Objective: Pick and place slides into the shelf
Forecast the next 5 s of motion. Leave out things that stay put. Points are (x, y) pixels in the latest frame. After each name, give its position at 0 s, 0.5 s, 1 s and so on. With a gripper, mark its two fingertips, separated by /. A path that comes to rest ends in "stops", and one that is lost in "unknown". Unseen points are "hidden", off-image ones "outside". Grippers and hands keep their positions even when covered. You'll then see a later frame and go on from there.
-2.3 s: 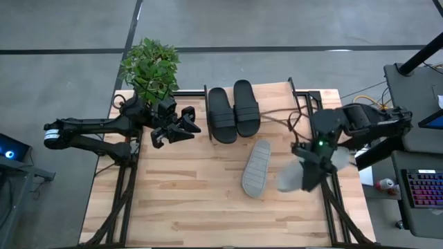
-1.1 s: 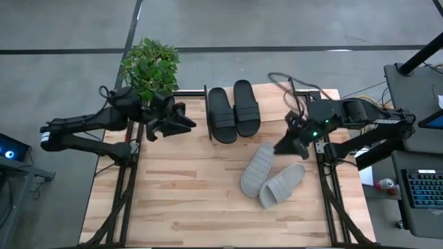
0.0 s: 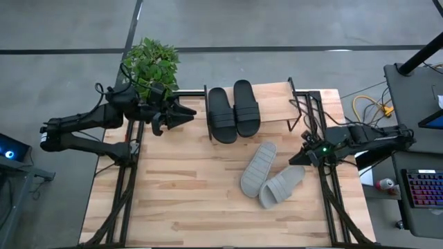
light gray slide sandal: (282, 185) (282, 185) (282, 185) (282, 185) (282, 186) (280, 187) (277, 190) (275, 182) (271, 142) (267, 103) (258, 68)
robot's left gripper: (196, 113)/(194, 117) (196, 108)/(194, 112) (200, 109)/(198, 112) (200, 108)/(198, 112) (199, 108)/(197, 112) (199, 108)/(197, 112) (200, 109)/(198, 112) (206, 111)/(204, 115) (220, 122)/(217, 125) (222, 116)/(219, 120) (222, 104)/(221, 110)
robot's right gripper: (288, 163)/(288, 161) (287, 177)/(287, 175) (285, 178)/(285, 175) (284, 179)/(284, 176) (280, 181)/(281, 179) (276, 188)/(276, 185) (274, 187)/(274, 187) (274, 186)/(274, 186) (264, 155)/(264, 155) (267, 103)/(267, 103) (264, 67)/(264, 67)

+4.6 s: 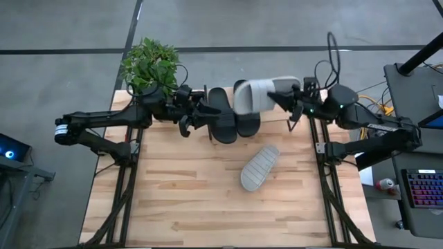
light gray slide sandal: (267, 95) (257, 63) (252, 38) (262, 28) (259, 30) (254, 34) (251, 37) (252, 31) (245, 26) stops
robot's left gripper: (221, 112)/(219, 117) (222, 101)/(222, 107) (233, 92)/(234, 98) (240, 77)/(244, 84) (245, 66)/(250, 74) (237, 54)/(242, 62) (242, 57)/(247, 65) (243, 59)/(248, 67) (246, 60)/(251, 69) (241, 51)/(247, 59) (240, 49)/(246, 57)
robot's right gripper: (267, 95)/(267, 95) (266, 59)/(266, 59) (272, 41)/(272, 41) (278, 32)/(278, 32) (277, 33)/(277, 33) (275, 36)/(275, 36) (269, 39)/(268, 39) (273, 30)/(273, 30) (268, 21)/(268, 21) stops

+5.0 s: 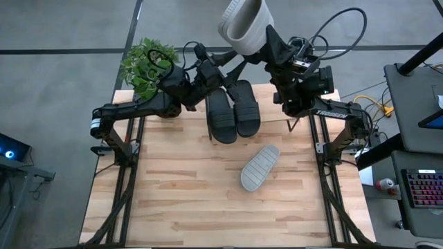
robot's left gripper: (240, 49)/(246, 57) (239, 47)/(245, 55) (237, 45)/(244, 53) (234, 41)/(247, 58) (232, 37)/(246, 54) (240, 38)/(251, 52) (247, 47)/(248, 49) (246, 47)/(247, 48) (240, 42)/(241, 44) (231, 44)/(232, 45) (216, 36)/(217, 37)
robot's right gripper: (268, 25)/(268, 25) (265, 27)/(265, 27) (265, 27)/(265, 27) (263, 28)/(263, 28) (261, 30)/(261, 30) (263, 29)/(263, 29) (260, 32)/(260, 32) (262, 35)/(258, 35) (271, 40)/(253, 36) (266, 43)/(249, 41) (288, 44)/(277, 41)

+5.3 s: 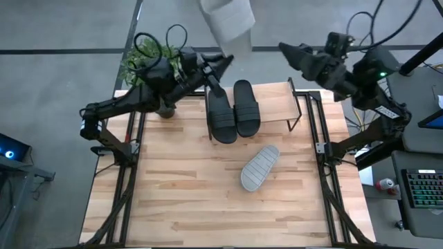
light gray slide sandal: (228, 19) (244, 39) (255, 57) (252, 73) (253, 82) (258, 86) (265, 88) (271, 90) (271, 90) (268, 89) (265, 89)
robot's left gripper: (229, 51)/(230, 52) (240, 76)/(240, 76) (247, 93)/(247, 93) (254, 102)/(254, 102) (254, 108)/(254, 108) (257, 113)/(257, 112) (255, 107)/(255, 106) (270, 109)/(271, 108) (268, 112)/(269, 111) (265, 111)/(266, 110) (264, 111)/(264, 110)
robot's right gripper: (286, 48)/(278, 44) (290, 61)/(286, 55) (295, 65)/(290, 57) (304, 67)/(298, 57) (293, 73)/(287, 63) (289, 83)/(283, 73) (290, 89)/(283, 78) (293, 89)/(285, 77) (296, 92)/(286, 80) (296, 94)/(287, 82) (297, 97)/(287, 85)

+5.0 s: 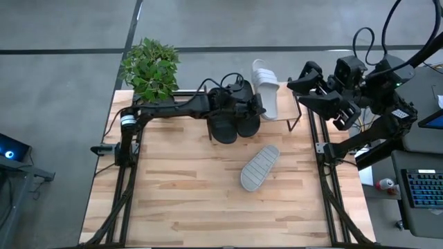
light gray slide sandal: (265, 89) (265, 89) (269, 90) (268, 97) (268, 102) (269, 104) stops
robot's left gripper: (264, 111)/(264, 110) (264, 110)/(265, 109) (266, 112)/(267, 111) (264, 113)/(269, 110) (265, 119)/(270, 116) (266, 128)/(270, 124) (265, 125)/(268, 124) (262, 131)/(265, 133) (250, 138)/(252, 140) (233, 151)/(236, 153) (231, 167)/(234, 169)
robot's right gripper: (297, 97)/(287, 85) (297, 97)/(287, 85) (297, 97)/(287, 84) (297, 98)/(287, 85) (297, 106)/(287, 93) (297, 108)/(287, 97) (289, 112)/(285, 103) (287, 120)/(284, 115) (278, 134)/(276, 131) (275, 139)/(275, 137) (279, 136)/(277, 135)

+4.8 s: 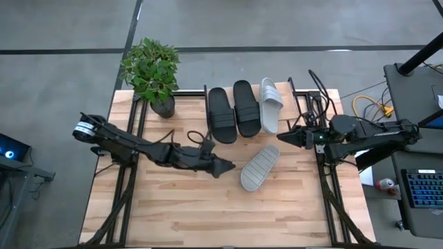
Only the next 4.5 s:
light gray slide sandal: (260, 168) (260, 168) (260, 168) (260, 168) (260, 169) (262, 169) (263, 170) (265, 165) (267, 160) (263, 132)
robot's left gripper: (232, 163)/(235, 166) (233, 172)/(236, 173) (239, 181)/(242, 180) (239, 180)/(243, 180) (242, 173)/(246, 174) (246, 174)/(250, 174) (253, 182)/(256, 183) (256, 181)/(256, 181) (252, 176)/(252, 176) (244, 152)/(244, 152)
robot's right gripper: (277, 138)/(276, 136) (281, 134)/(279, 132) (284, 133)/(281, 132) (285, 134)/(282, 133) (286, 134)/(282, 133) (286, 134)/(282, 132) (287, 133)/(282, 132) (289, 131)/(284, 129) (310, 113)/(303, 112) (311, 112)/(308, 107)

